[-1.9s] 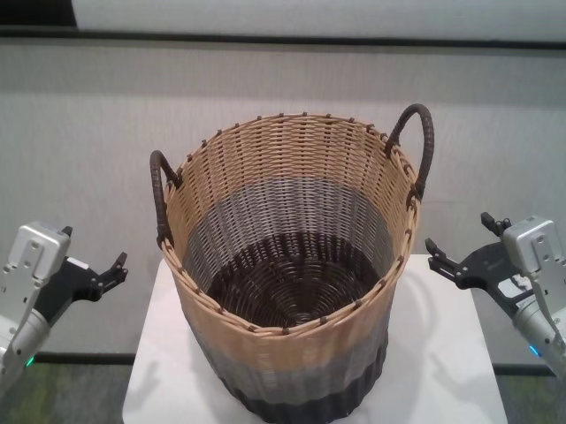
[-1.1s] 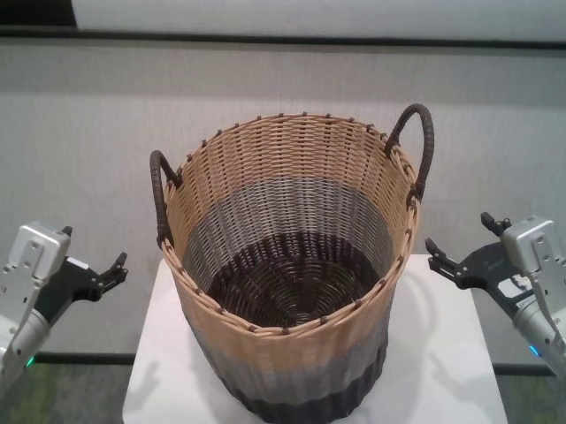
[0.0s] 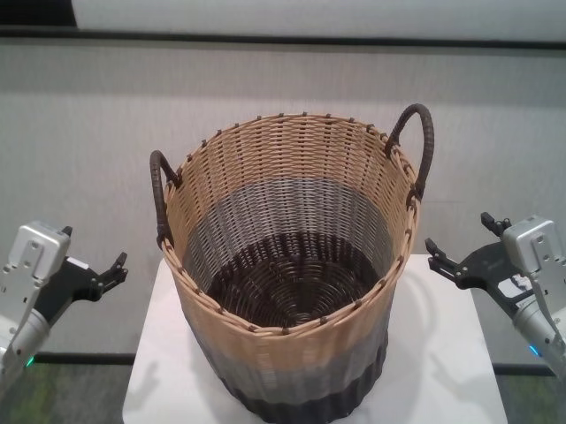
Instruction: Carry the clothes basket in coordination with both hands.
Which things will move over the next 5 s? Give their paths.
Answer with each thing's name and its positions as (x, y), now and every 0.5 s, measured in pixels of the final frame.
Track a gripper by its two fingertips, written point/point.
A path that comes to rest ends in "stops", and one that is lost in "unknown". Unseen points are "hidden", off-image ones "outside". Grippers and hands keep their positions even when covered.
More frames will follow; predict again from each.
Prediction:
robot's left gripper: (66, 218)/(118, 245) (50, 212)/(100, 245) (58, 197)/(108, 235) (76, 182)/(125, 220) (89, 170)/(140, 206) (111, 161)/(160, 197) (125, 159)/(173, 189) (127, 166)/(174, 191) (128, 169)/(174, 192) (120, 163)/(167, 185) (114, 158)/(161, 180)
robot's right gripper: (429, 245)/(478, 220) (443, 236)/(494, 211) (454, 217)/(507, 194) (450, 197)/(503, 177) (438, 178)/(491, 158) (429, 168)/(481, 149) (423, 160)/(475, 141) (416, 157)/(467, 138) (410, 158)/(461, 138) (403, 156)/(453, 136) (393, 155)/(442, 136)

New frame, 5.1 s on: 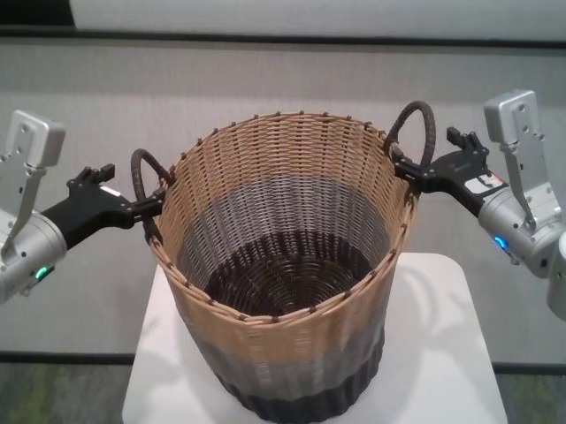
woven clothes basket: (285, 257) (282, 257) (282, 256) (282, 256) (282, 256) (281, 255) (280, 254) (280, 253) (280, 253) (280, 253) (276, 242)
robot's left gripper: (114, 157)/(162, 179) (114, 154)/(162, 171) (115, 155)/(162, 171) (116, 156)/(163, 174) (116, 156)/(163, 174) (121, 158)/(159, 172) (129, 161)/(151, 169) (132, 163)/(146, 168) (133, 164)/(144, 168) (133, 161)/(143, 165) (131, 145)/(141, 149)
robot's right gripper: (392, 155)/(441, 136) (382, 161)/(429, 143) (380, 164)/(426, 146) (380, 164)/(426, 146) (380, 164)/(426, 146) (382, 163)/(423, 146) (389, 160)/(416, 149) (397, 158)/(410, 153) (403, 157)/(407, 155) (404, 155)/(407, 154) (404, 150)/(406, 149)

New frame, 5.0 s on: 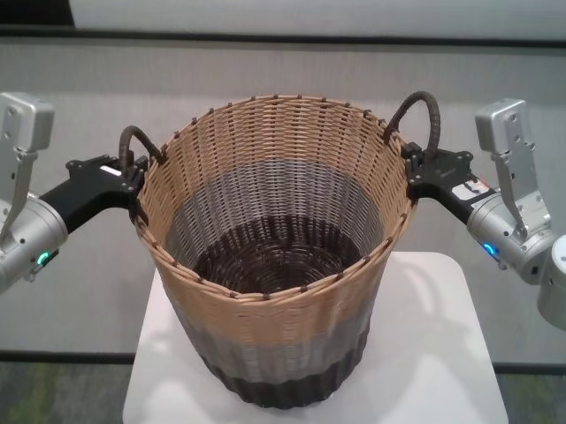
robot's left gripper: (131, 143)/(141, 147) (129, 123)/(140, 128) stops

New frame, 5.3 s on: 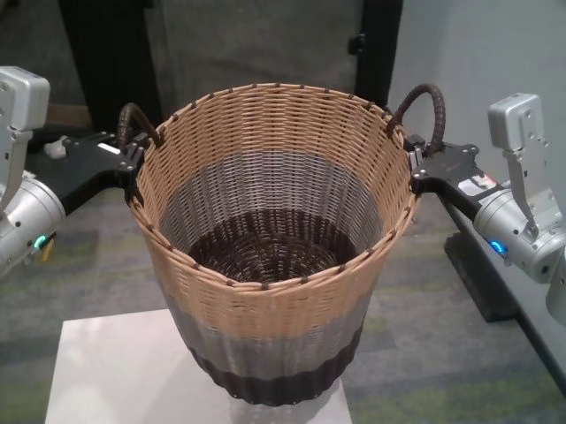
woven clothes basket: (276, 234) (272, 238) (256, 261) (246, 282) (244, 287) stops
robot's left gripper: (129, 120)/(140, 125) (124, 129)/(134, 134) (114, 148)/(125, 152) (110, 169)/(120, 173) (109, 183)/(119, 186) stops
robot's right gripper: (406, 143)/(409, 142) (398, 153)/(401, 152) (376, 182)/(379, 180) (362, 203)/(365, 202) (358, 212)/(360, 211) stops

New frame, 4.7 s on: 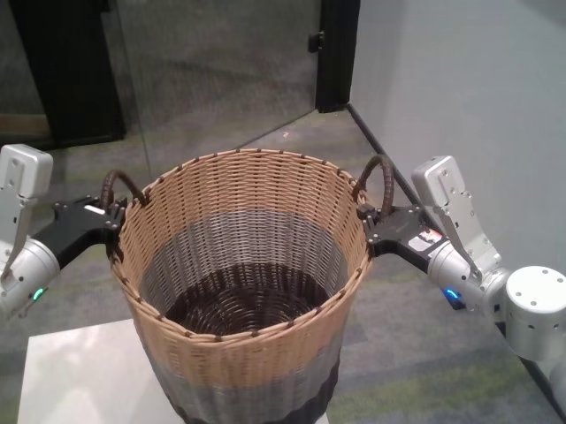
woven clothes basket: (245, 290) (245, 290) (245, 288) (245, 288) (245, 289) (244, 292) (242, 294) (251, 295) stops
robot's left gripper: (110, 183)/(120, 187) (110, 183)/(120, 187) (110, 183)/(120, 187) (110, 183)/(120, 187) (109, 182)/(122, 187) (104, 179)/(129, 188) (89, 175)/(130, 189) (68, 162)/(120, 174) (59, 137)/(116, 151) (47, 91)/(110, 111) (41, 64)/(106, 85)
robot's right gripper: (359, 213)/(361, 211) (359, 213)/(361, 211) (359, 212)/(361, 211) (359, 212)/(361, 211) (356, 213)/(362, 210) (349, 215)/(365, 206) (348, 218)/(377, 200) (362, 210)/(403, 187) (371, 193)/(415, 170) (398, 149)/(447, 133) (428, 120)/(480, 109)

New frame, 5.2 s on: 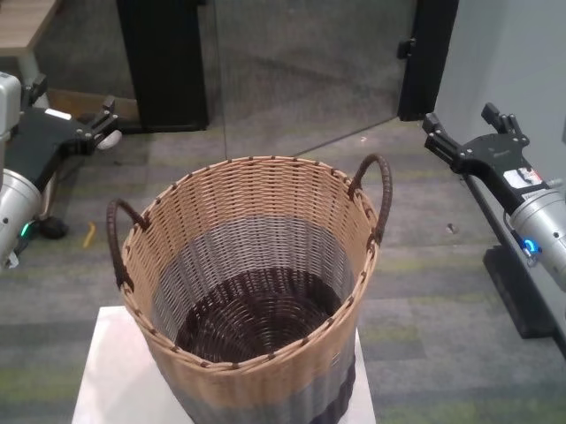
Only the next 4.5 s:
woven clothes basket: (253, 299) (161, 314) (67, 338) (26, 366) (3, 389) hidden hidden hidden hidden hidden

